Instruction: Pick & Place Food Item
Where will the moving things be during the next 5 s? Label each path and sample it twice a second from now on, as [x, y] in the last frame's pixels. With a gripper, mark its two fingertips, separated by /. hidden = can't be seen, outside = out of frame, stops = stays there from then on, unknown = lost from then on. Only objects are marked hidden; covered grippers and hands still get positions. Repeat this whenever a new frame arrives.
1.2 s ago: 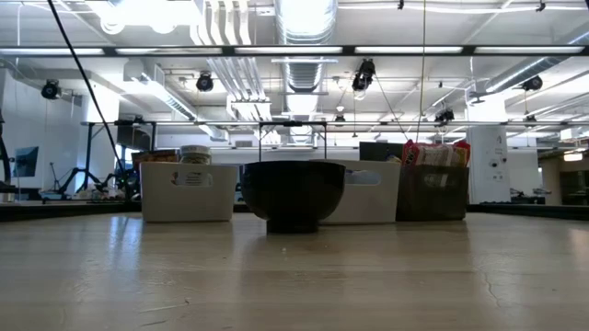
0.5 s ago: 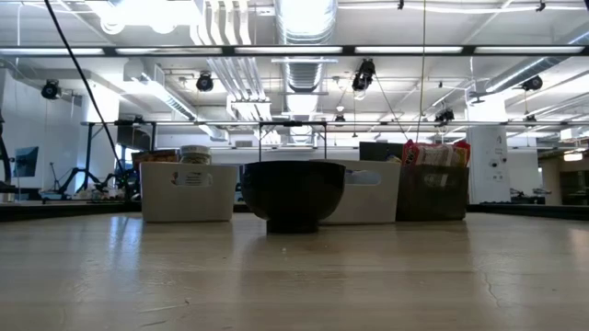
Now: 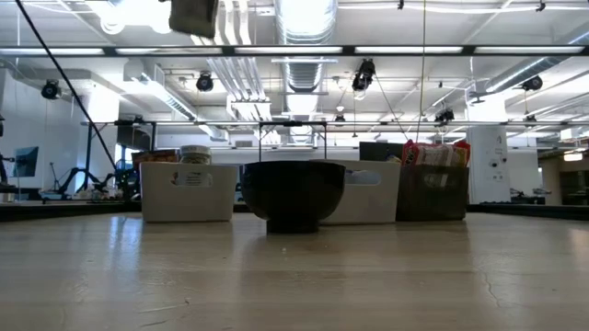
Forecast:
dark red snack packet: [194, 9] [202, 71] [209, 132] [208, 152] [200, 166] [200, 177] hidden hidden hidden hidden hidden
robot's left gripper: outside [203, 87]/[208, 79] [209, 132]/[214, 128] [203, 147]/[208, 143] [197, 162]/[202, 158] [196, 172]/[201, 168] [200, 180]/[204, 176] [195, 182]/[202, 177] [197, 178]/[208, 170] [204, 158]/[216, 150] [221, 74]/[225, 38]

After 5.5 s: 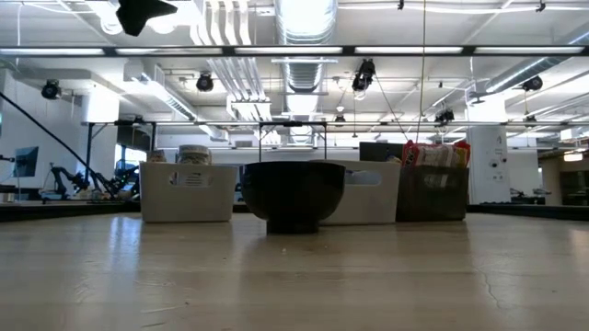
robot's left gripper: [180, 12]/outside [161, 33]/outside [164, 66]/[143, 24] [151, 93]/[123, 53] [140, 119]/[108, 86] [142, 119]/[107, 91] stops
robot's right gripper: outside outside outside outside/[453, 8] outside/[471, 41] [539, 29]/[478, 81] [539, 39]/[479, 89] stops

